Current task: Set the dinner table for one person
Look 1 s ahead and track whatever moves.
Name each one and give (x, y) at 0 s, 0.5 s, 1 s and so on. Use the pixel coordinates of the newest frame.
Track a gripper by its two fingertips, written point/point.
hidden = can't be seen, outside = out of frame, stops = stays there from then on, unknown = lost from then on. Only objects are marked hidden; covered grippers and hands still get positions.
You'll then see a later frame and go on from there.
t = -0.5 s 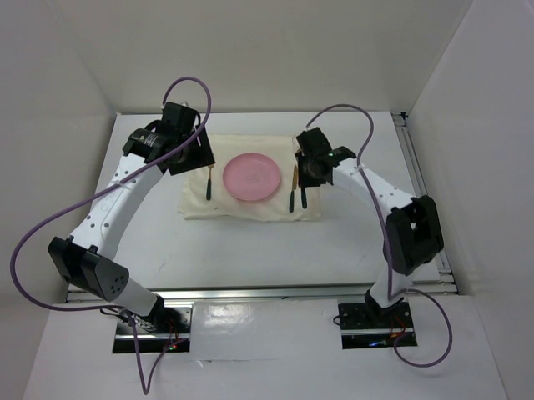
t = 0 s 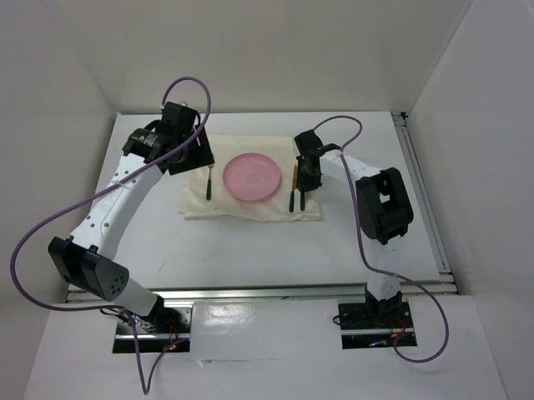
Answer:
robot's right gripper: (300, 189)/(306, 190) (313, 148)/(341, 155) unknown

